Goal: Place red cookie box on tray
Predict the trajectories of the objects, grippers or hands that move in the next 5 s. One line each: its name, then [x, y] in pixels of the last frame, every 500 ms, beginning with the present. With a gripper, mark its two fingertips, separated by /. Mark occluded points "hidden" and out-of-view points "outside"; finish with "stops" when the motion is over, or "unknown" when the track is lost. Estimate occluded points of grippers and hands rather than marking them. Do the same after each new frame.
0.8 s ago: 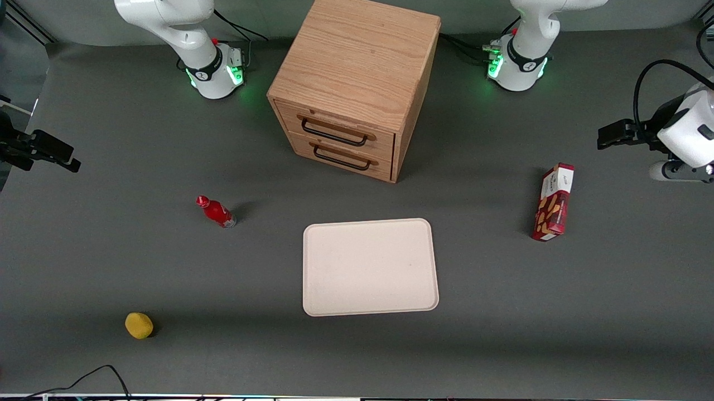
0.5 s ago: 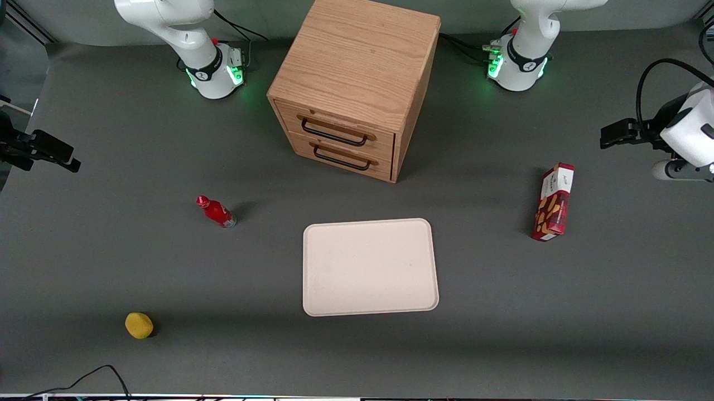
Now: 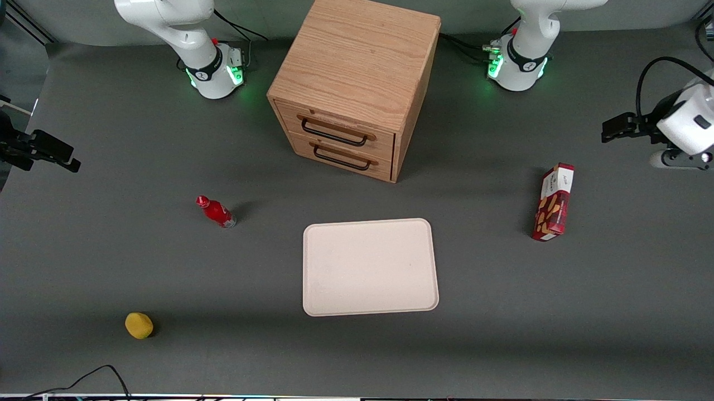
red cookie box: [553, 202] [553, 202] [555, 202] [557, 202] [545, 204] [504, 207] [463, 210] [447, 222] [437, 237] [426, 251] [424, 254]
right gripper: [604, 139]/[604, 126] [563, 162]/[563, 151] [558, 176]/[558, 165] [553, 190]/[553, 178] [537, 202]/[537, 189] [494, 208]/[493, 195] [452, 214]/[450, 202] [446, 220]/[444, 208] [446, 225]/[444, 213] [447, 230]/[445, 219] [523, 183]/[523, 170]

